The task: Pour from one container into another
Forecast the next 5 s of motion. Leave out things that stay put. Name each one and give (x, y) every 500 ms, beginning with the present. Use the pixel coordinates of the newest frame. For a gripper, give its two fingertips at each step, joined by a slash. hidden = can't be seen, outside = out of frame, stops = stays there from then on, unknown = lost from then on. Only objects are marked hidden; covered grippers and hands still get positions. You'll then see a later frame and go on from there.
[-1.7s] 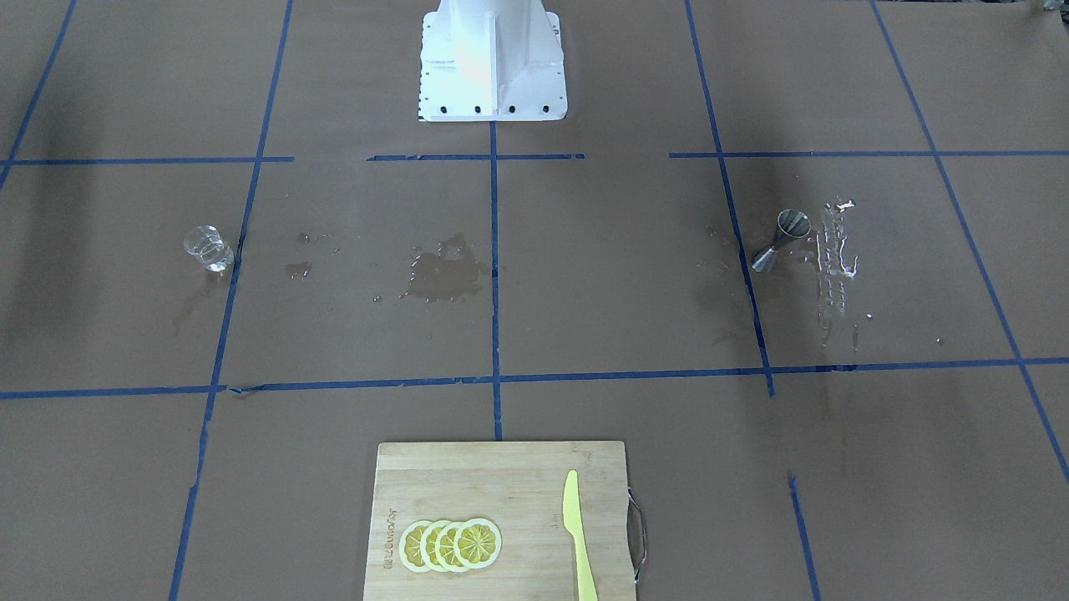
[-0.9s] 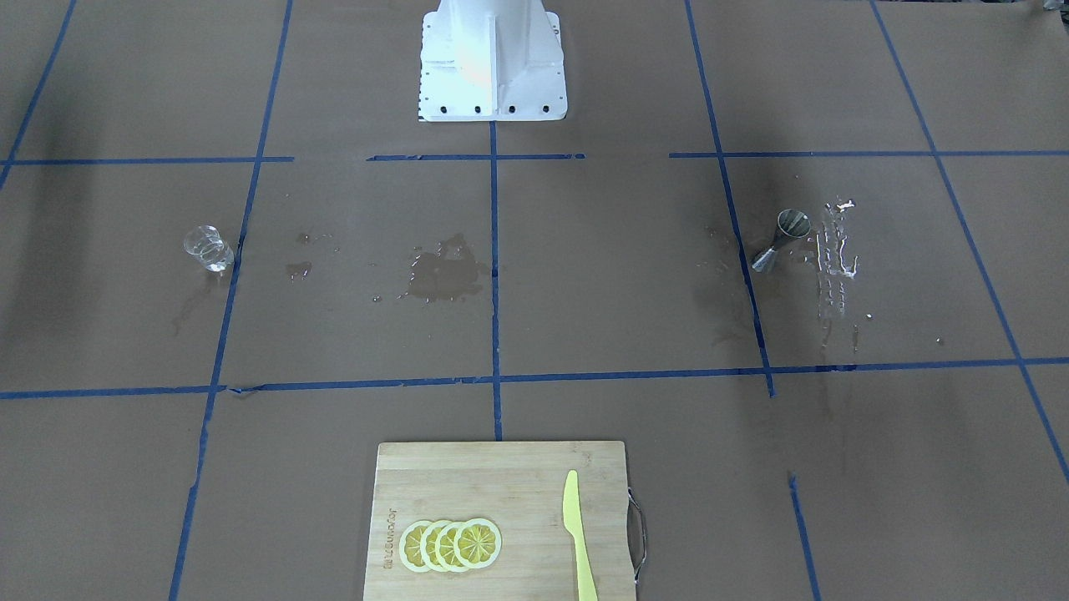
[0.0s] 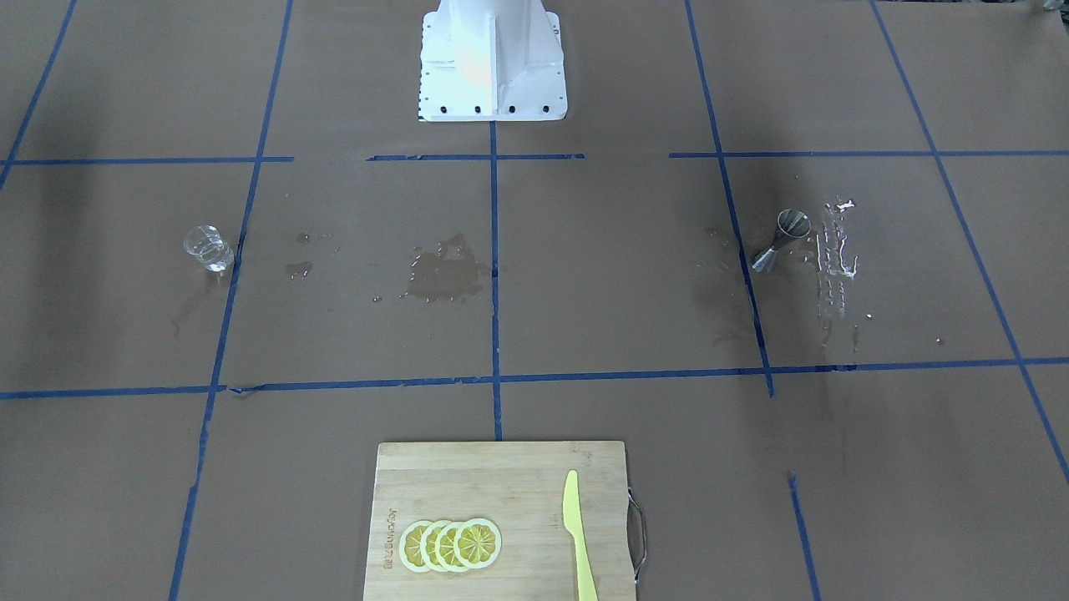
robot's left gripper: outside outside outside outside outside/(1040, 236) (1001, 267)/(934, 234) (903, 251)/(844, 221) (846, 245)/(788, 223) (838, 239)/(780, 224) (818, 243)/(762, 229) (806, 253)/(755, 242)

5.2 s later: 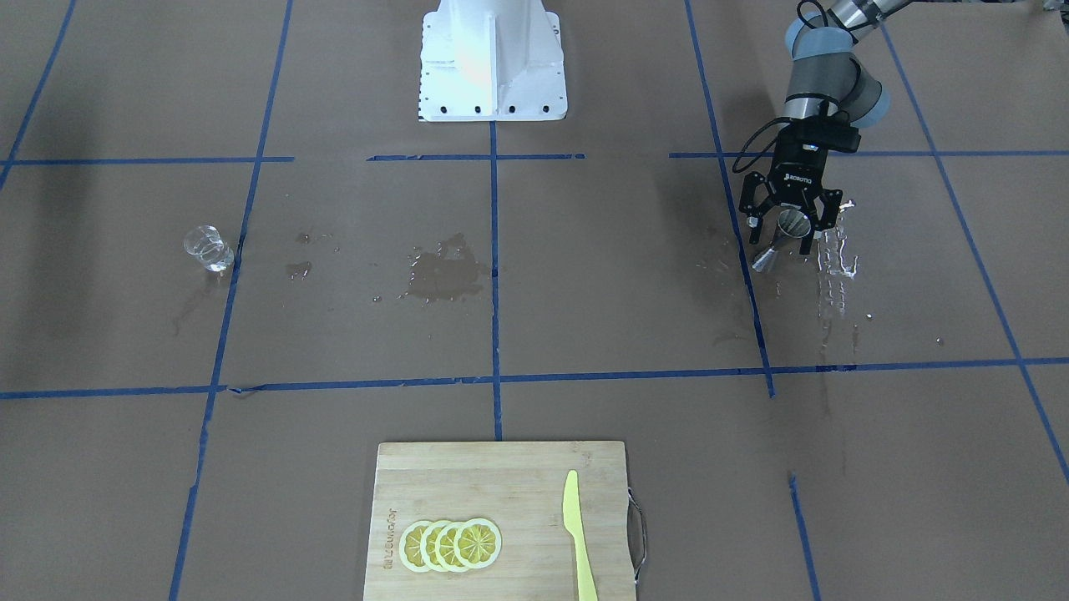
steel double-cone jigger: (780, 239) (780, 239) (780, 239) (780, 239) (780, 238) (781, 236) (785, 232) (788, 222) (758, 208) (719, 194) (664, 190)
robot's left gripper: (803, 256)/(756, 246) (802, 257)/(755, 247) (797, 258)/(756, 250) (789, 259)/(762, 253) (788, 259)/(761, 253) (784, 258)/(763, 254) (781, 255)/(769, 252) (783, 245)/(771, 241) (765, 227)/(752, 221) (719, 213)/(709, 205) (659, 216)/(653, 206)

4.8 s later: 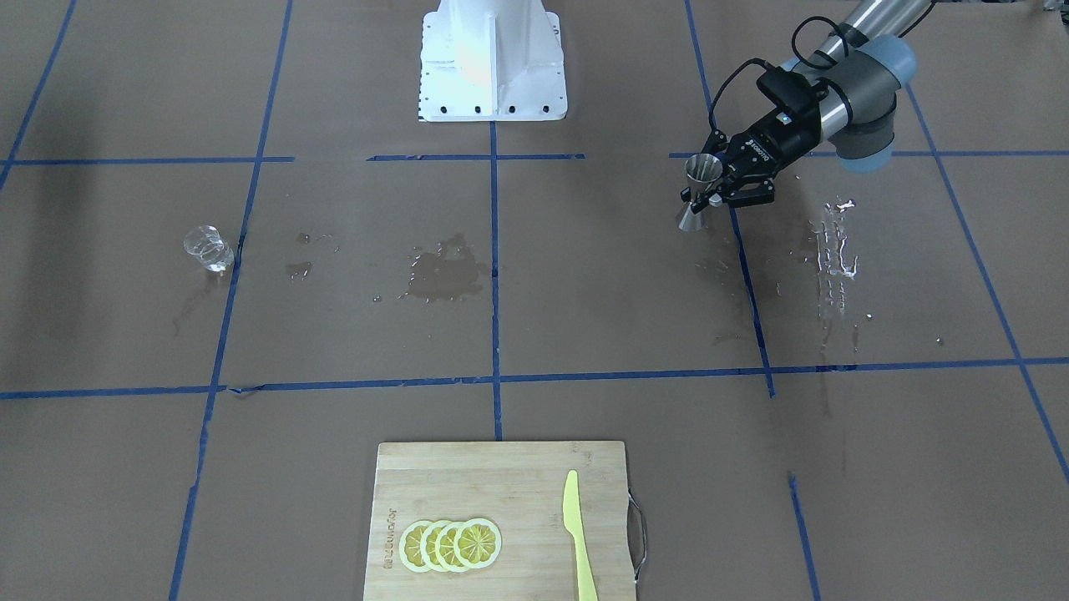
steel double-cone jigger: (698, 187) (625, 194) (553, 201) (487, 207) (481, 207) (478, 208) (480, 210) stops
robot's left gripper: (691, 210)/(682, 201) (616, 228)/(612, 216) (539, 243)/(536, 231) (483, 230)/(481, 218) (474, 228)/(471, 216) (475, 229)/(473, 217) (478, 232)/(475, 220) stops
robot's right gripper: outside outside outside outside outside outside (70, 279)/(3, 278) (162, 277)/(95, 272) (204, 263)/(138, 258) (210, 263)/(146, 257) (218, 258)/(154, 253)

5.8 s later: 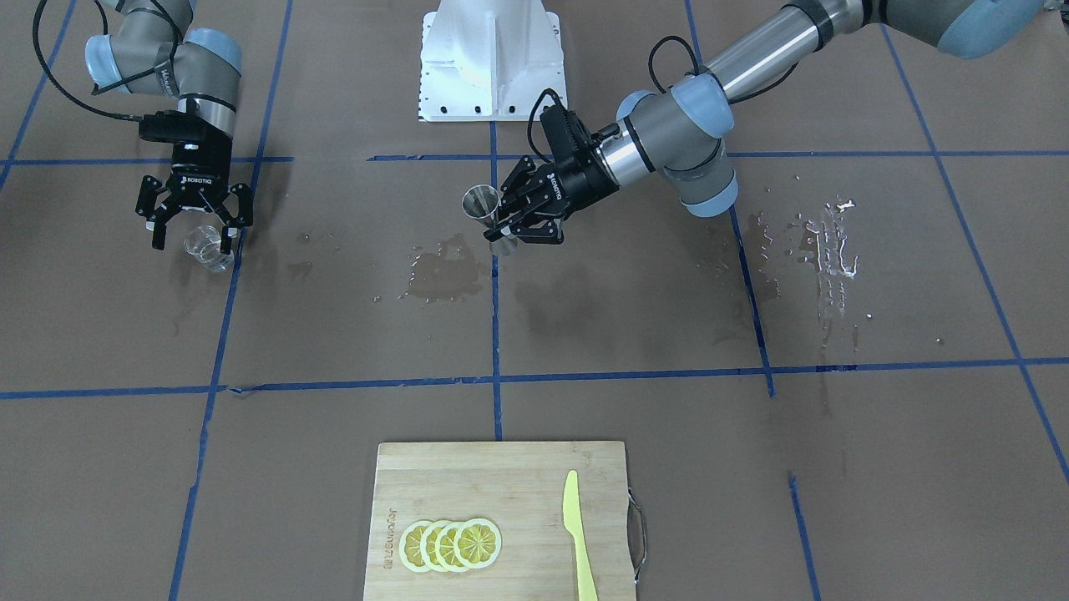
small clear glass cup: (209, 249) (209, 249) (209, 249) (209, 248) (209, 248) (209, 246) (210, 242) (212, 239) (244, 238) (310, 240) (363, 225)
robot's right gripper: (223, 260)/(159, 255) (233, 261)/(171, 257) (239, 269)/(183, 265) (234, 273)/(183, 269) (224, 276)/(191, 273) (227, 272)/(194, 270) (216, 263)/(181, 260) (226, 258)/(188, 258) (255, 281)/(215, 283) (337, 289)/(296, 291) (394, 237)/(351, 238)

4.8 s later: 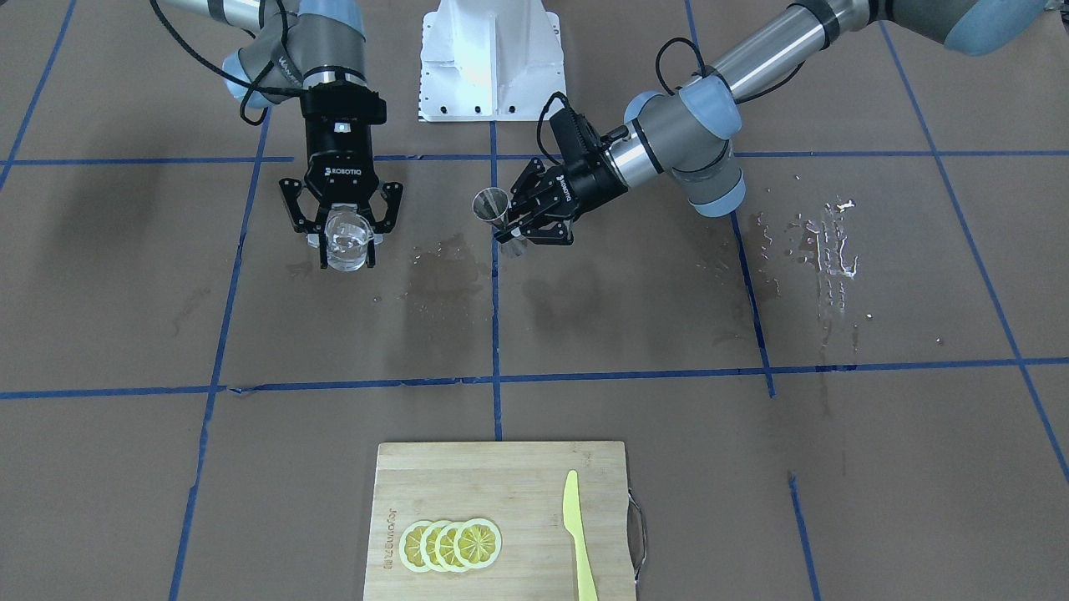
small clear glass cup: (346, 240) (383, 208) (420, 176) (429, 175) (438, 175) (447, 175) stops
robot's right gripper: (372, 269)/(329, 270) (419, 215)/(378, 215) (442, 207)/(404, 206) (452, 211)/(415, 210) (458, 211)/(422, 209) (464, 208)/(432, 205) (464, 208)/(436, 203) (461, 208)/(439, 200) stops

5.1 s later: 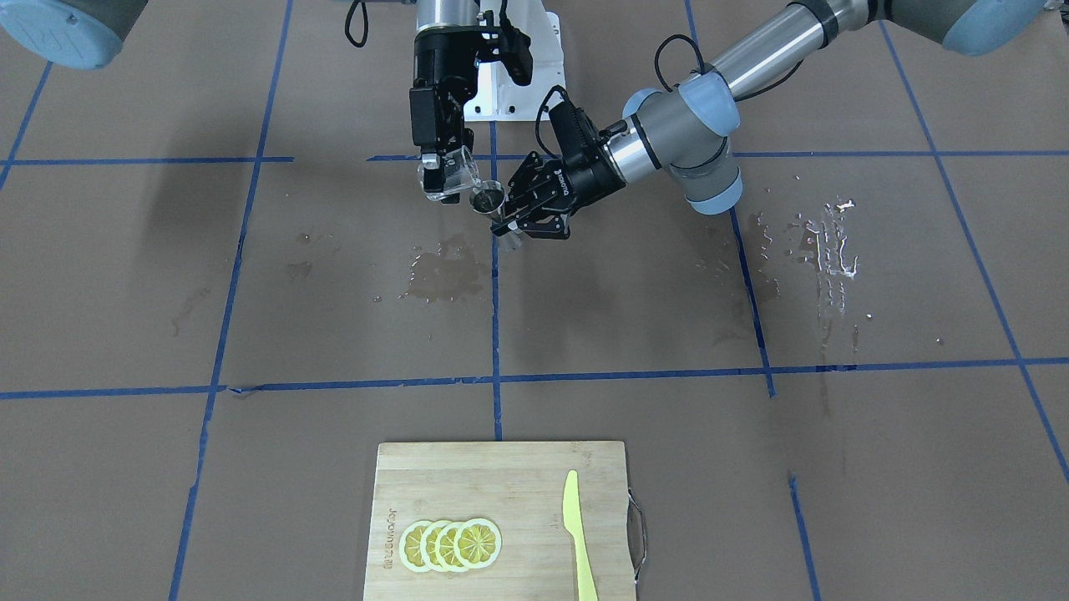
steel double-cone jigger: (494, 212) (495, 211) (496, 210) (500, 208) (503, 205) (526, 205) (558, 206) (593, 206) (671, 191) (739, 181) (773, 177)
small clear glass cup: (453, 174) (454, 171) (456, 169) (414, 198) (372, 227) (349, 239) (337, 242) (326, 245) stops
robot's left gripper: (493, 232)/(490, 221) (493, 232)/(490, 221) (495, 231)/(491, 220) (496, 229)/(493, 218) (498, 227)/(495, 215) (504, 225)/(501, 214) (527, 228)/(523, 216) (587, 229)/(582, 217) (665, 217)/(659, 205) (730, 194)/(723, 183) (779, 202)/(769, 191)
robot's right gripper: (454, 207)/(439, 196) (455, 206)/(439, 195) (465, 202)/(440, 193) (437, 225)/(406, 218) (384, 266)/(343, 262) (355, 280)/(310, 279) (348, 282)/(301, 282) stops

